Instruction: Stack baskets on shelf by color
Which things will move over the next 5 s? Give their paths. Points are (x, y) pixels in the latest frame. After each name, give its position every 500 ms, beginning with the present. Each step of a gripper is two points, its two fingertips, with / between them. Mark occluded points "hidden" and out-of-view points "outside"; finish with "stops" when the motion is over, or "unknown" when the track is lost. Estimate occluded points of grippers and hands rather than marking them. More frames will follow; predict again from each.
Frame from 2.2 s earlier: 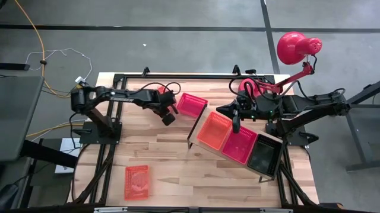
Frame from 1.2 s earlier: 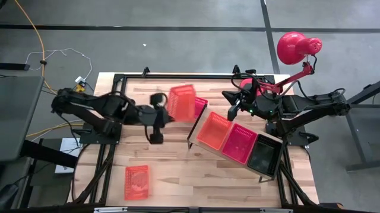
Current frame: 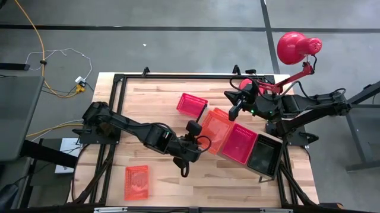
orange plastic basket: (214, 130) (217, 120) (218, 122) (218, 124) (217, 125) (217, 125) (217, 125) (217, 125) (216, 126) (213, 127) (210, 127)
robot's left gripper: (200, 143)/(200, 143) (207, 133)/(207, 133) (205, 133)/(205, 133) (206, 132)/(205, 133) (207, 128)/(205, 133) (207, 125)/(204, 134) (208, 130)/(208, 130) (204, 128)/(204, 128) (201, 130)/(201, 130) (200, 133)/(200, 133) (199, 138)/(199, 138)

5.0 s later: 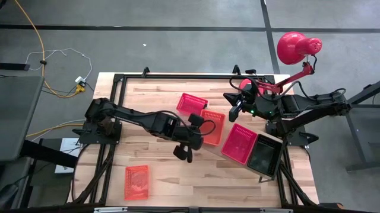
robot's left gripper: (199, 138)/(199, 138) (197, 126)/(197, 126) (192, 99)/(192, 99) (187, 112)/(187, 112) (198, 113)/(198, 113) (199, 109)/(199, 109) (202, 113)/(202, 113) (205, 114)/(205, 114) (192, 104)/(192, 104) (160, 128)/(160, 129) (140, 158)/(139, 167)
robot's right gripper: (223, 95)/(223, 95) (222, 98)/(222, 98) (218, 115)/(218, 115) (227, 115)/(227, 115) (228, 116)/(228, 116) (228, 117)/(228, 117) (228, 116)/(228, 116) (228, 116)/(228, 116) (229, 111)/(229, 111) (226, 109)/(226, 109) (226, 109)/(226, 109)

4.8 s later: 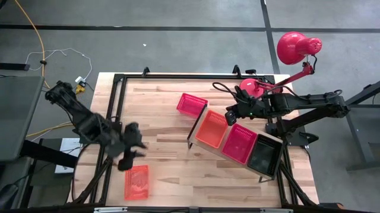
orange plastic basket: (137, 183) (137, 183) (137, 183) (137, 182) (156, 163) (183, 138) (199, 130) (209, 126) (210, 124) (214, 121) (218, 119)
robot's left gripper: (147, 147)/(146, 154) (138, 160)/(137, 171) (138, 162)/(137, 172) (135, 168)/(134, 169) (148, 151)/(148, 151) (178, 118)/(178, 118) (203, 108)/(203, 108) (206, 110)/(206, 110) (206, 110)/(206, 111) (208, 109)/(206, 114) (205, 102)/(205, 108)
robot's right gripper: (226, 109)/(226, 109) (226, 108)/(226, 108) (226, 108)/(226, 108) (227, 108)/(227, 108) (224, 105)/(224, 105) (228, 98)/(228, 98) stops

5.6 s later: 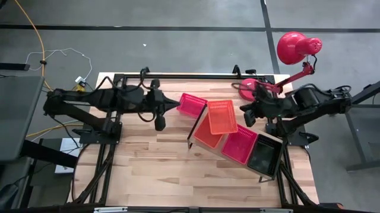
orange plastic basket: (222, 117) (222, 117) (222, 117) (221, 117) (213, 122) (208, 129) stops
robot's left gripper: (180, 102)/(180, 102) (175, 116)/(175, 116) (175, 121)/(175, 121) (179, 126)/(179, 126) (185, 132)/(185, 132) (187, 131)/(187, 131) (188, 126)/(188, 126) (192, 124)/(192, 124) (191, 130)/(191, 130) (191, 134)/(191, 134) (192, 137)/(192, 137)
robot's right gripper: (239, 107)/(239, 107) (241, 117)/(241, 117) (237, 120)/(237, 120) (234, 125)/(234, 125) (226, 130)/(226, 130) (217, 144)/(217, 144) (214, 136)/(214, 136) (213, 135)/(213, 135) stops

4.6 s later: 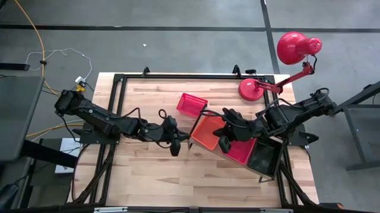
pink plastic basket: (192, 105) (192, 105) (192, 105) (191, 105) (186, 104) (178, 87) (178, 79) (186, 85) (193, 90) (201, 95) (209, 100)
robot's left gripper: (190, 135)/(190, 135) (191, 133)/(191, 133) (177, 101)/(178, 102) (178, 100)/(183, 104) (175, 104)/(178, 107) (165, 82)/(165, 82) (160, 76)/(160, 76) (170, 84)/(170, 84) (173, 85)/(173, 85) (176, 85)/(178, 86) (173, 81)/(179, 88)
robot's right gripper: (213, 133)/(213, 133) (213, 133)/(213, 133) (213, 130)/(213, 130) (213, 128)/(213, 128) (213, 126)/(213, 126) (213, 124)/(213, 124) (208, 99)/(210, 98) (196, 90)/(204, 90) (201, 89)/(207, 89) (204, 90)/(204, 90) (216, 88)/(216, 88)

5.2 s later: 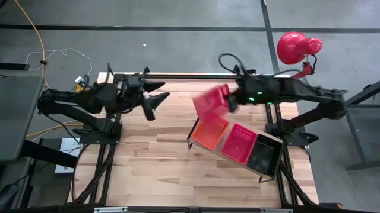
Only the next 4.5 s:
pink plastic basket: (212, 102) (225, 119) (238, 136) (242, 144) stops
robot's left gripper: (167, 83)/(171, 92) (158, 90)/(163, 99) (160, 91)/(165, 100) (160, 91)/(165, 100) (160, 91)/(165, 100) (160, 91)/(165, 100) (160, 91)/(165, 100) (161, 95)/(165, 104) (162, 101)/(165, 111) (151, 102)/(152, 111)
robot's right gripper: (221, 94)/(221, 94) (247, 131)/(247, 131) (249, 129)/(249, 129) (249, 132)/(249, 132) (249, 132)/(249, 132) (248, 136)/(251, 130) (249, 135)/(252, 129) (246, 133)/(247, 129) (236, 133)/(236, 133) (222, 129)/(222, 129)

